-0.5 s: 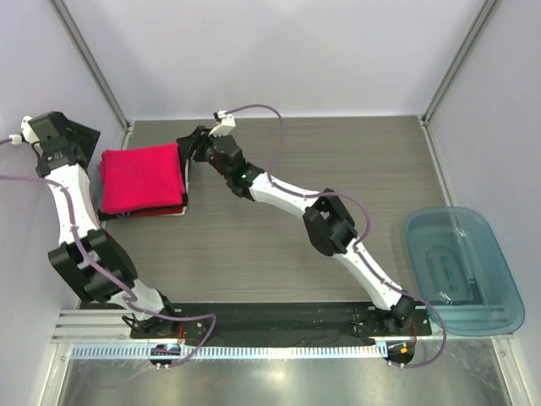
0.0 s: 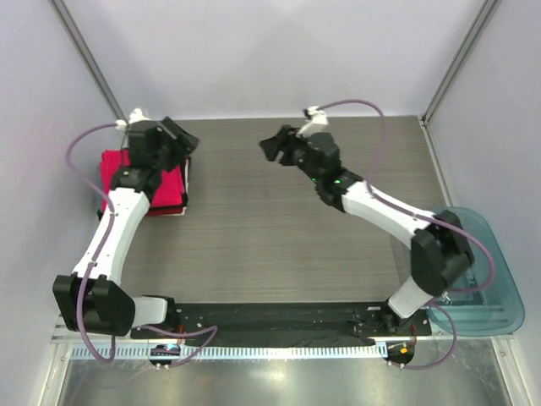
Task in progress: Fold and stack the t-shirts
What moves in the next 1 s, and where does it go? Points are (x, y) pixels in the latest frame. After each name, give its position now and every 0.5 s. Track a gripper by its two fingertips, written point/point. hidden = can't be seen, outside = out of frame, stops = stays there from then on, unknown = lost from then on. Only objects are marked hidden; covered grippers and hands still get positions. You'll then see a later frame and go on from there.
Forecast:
robot's left gripper: (183, 153)/(198, 139) (228, 209)/(254, 202) (225, 214)/(251, 211)
robot's right gripper: (259, 144)/(274, 144) (307, 207)/(333, 207) (314, 217)/(341, 218)

